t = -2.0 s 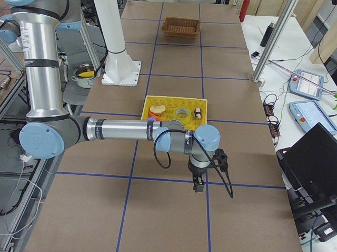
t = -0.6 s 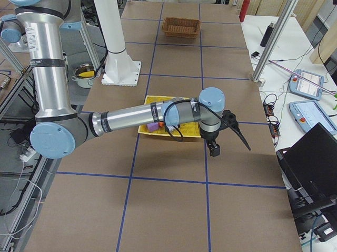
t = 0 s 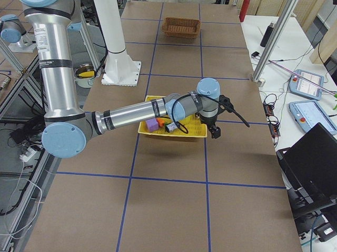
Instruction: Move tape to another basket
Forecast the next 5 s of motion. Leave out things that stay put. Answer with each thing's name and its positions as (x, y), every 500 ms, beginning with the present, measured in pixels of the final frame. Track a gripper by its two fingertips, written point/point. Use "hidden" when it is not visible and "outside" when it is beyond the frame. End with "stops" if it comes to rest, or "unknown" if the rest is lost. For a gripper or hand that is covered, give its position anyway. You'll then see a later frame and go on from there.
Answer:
yellow tape roll: (182, 114) (182, 114) (182, 114) (182, 114) (182, 114) (188, 104) (195, 89) (200, 75) (199, 61) (199, 53) (199, 46)
robot's left gripper: outside outside outside outside outside outside outside outside outside/(204, 1) (209, 11)/(205, 13) (206, 25)/(201, 25)
robot's right gripper: (202, 120)/(212, 133) (194, 111)/(201, 123) (188, 112)/(193, 122) (183, 115)/(188, 124) (184, 118)/(186, 121) (190, 116)/(191, 118) (200, 101)/(202, 103) (202, 78)/(203, 81) (200, 65)/(201, 67) (199, 56)/(200, 58) (198, 49)/(199, 51)

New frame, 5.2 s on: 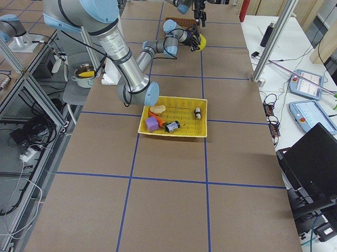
yellow tape roll: (199, 43) (198, 39) (198, 37) (197, 36) (196, 37) (196, 36) (196, 35) (197, 33) (196, 27) (195, 18) (193, 11)
robot's left gripper: (204, 28)/(198, 27) (201, 31)/(195, 30) (199, 33)/(193, 31) (198, 34)/(194, 33) (197, 34)/(194, 33) (197, 34)/(194, 34) (197, 34)/(194, 33) (199, 31)/(196, 30) (201, 21)/(200, 20) (199, 10)/(199, 9) (191, 10)/(192, 9)
robot's right gripper: (198, 47)/(199, 49) (198, 43)/(199, 45) (197, 41)/(197, 44) (196, 40)/(197, 43) (193, 38)/(196, 48) (192, 40)/(195, 51) (210, 54)/(213, 65) (227, 80)/(232, 91) (231, 114)/(240, 125) (221, 144)/(230, 160) (206, 162)/(213, 180)

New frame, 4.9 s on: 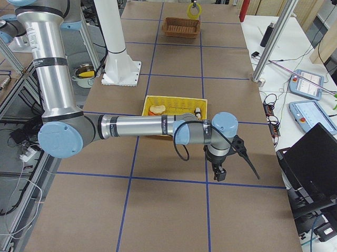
yellow tape roll: (194, 11) (191, 13) (189, 14) (188, 18) (189, 23) (189, 25) (190, 27) stops
robot's left gripper: (192, 9)/(193, 8) (188, 12)/(188, 11) (187, 13)/(188, 12) (187, 14)/(188, 12) (188, 13)/(189, 11) (198, 8)/(198, 6) (207, 1)/(205, 1) outside outside outside outside
robot's right gripper: (207, 161)/(214, 179) (204, 163)/(211, 181) (204, 163)/(211, 182) (204, 164)/(211, 182) (204, 163)/(211, 182) (204, 163)/(211, 181) (204, 163)/(211, 182) (204, 163)/(211, 182) (204, 164)/(210, 183) (203, 165)/(209, 184) (201, 166)/(208, 185)

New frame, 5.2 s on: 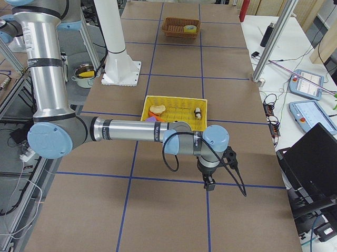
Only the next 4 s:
robot's right gripper: (200, 168)/(206, 187) (195, 174)/(200, 194) (192, 177)/(197, 196) stops

